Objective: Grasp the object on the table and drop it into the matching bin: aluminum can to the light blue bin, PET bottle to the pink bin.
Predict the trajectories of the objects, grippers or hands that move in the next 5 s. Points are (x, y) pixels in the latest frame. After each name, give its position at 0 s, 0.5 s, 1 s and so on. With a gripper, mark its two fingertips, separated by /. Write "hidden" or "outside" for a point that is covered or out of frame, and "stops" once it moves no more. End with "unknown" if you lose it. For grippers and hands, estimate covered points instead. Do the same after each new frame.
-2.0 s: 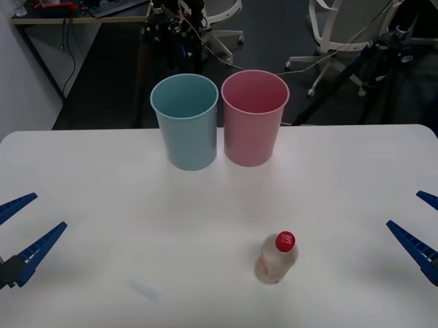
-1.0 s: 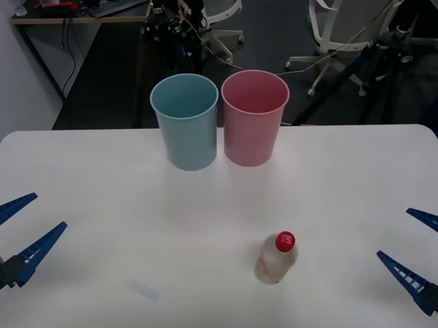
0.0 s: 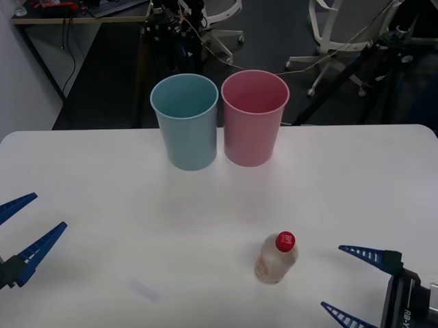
clear PET bottle with red cap: (276, 258) (276, 258) (276, 258) (276, 258) (277, 258) (279, 258) (281, 258) (295, 260) (330, 250) (372, 233) (394, 210)
robot's right gripper: (326, 303)/(342, 251) (297, 307)/(310, 256) (281, 293)/(296, 246) (265, 283)/(281, 237) (258, 276)/(274, 231) (259, 267)/(272, 235) (264, 255)/(267, 246) (280, 259)/(284, 250) (314, 245)/(320, 237) (360, 221)/(367, 215) (377, 200)/(385, 195)

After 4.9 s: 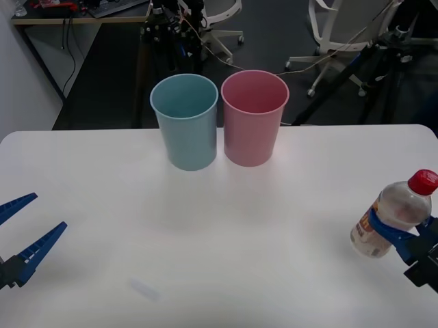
clear PET bottle with red cap: (392, 217) (404, 170) (411, 113) (391, 64) (354, 30) (309, 10) (284, 11) (270, 20) (261, 30) (259, 43) (254, 99)
robot's right gripper: (377, 205)/(384, 199) (389, 157)/(397, 152) (398, 100)/(406, 96) (382, 45)/(390, 42) (340, 9)/(348, 7) outside outside (258, 6)/(266, 4) (251, 19)/(259, 17) (249, 22)/(260, 19) (235, 23)/(273, 14)

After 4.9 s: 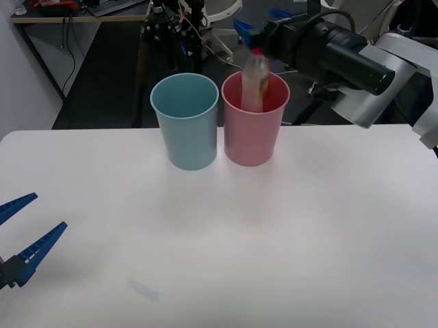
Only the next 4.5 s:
clear PET bottle with red cap: (255, 90) (252, 123) (250, 127) (247, 127) (248, 125) (248, 124) stops
robot's right gripper: (237, 24)/(270, 15) (235, 20)/(273, 12) (238, 16)/(276, 8) (253, 17)/(294, 6) (272, 26)/(314, 10) (297, 54)/(342, 34) (326, 93)/(373, 69) (337, 146)/(378, 122) (343, 199)/(378, 169) (358, 224)/(393, 195)

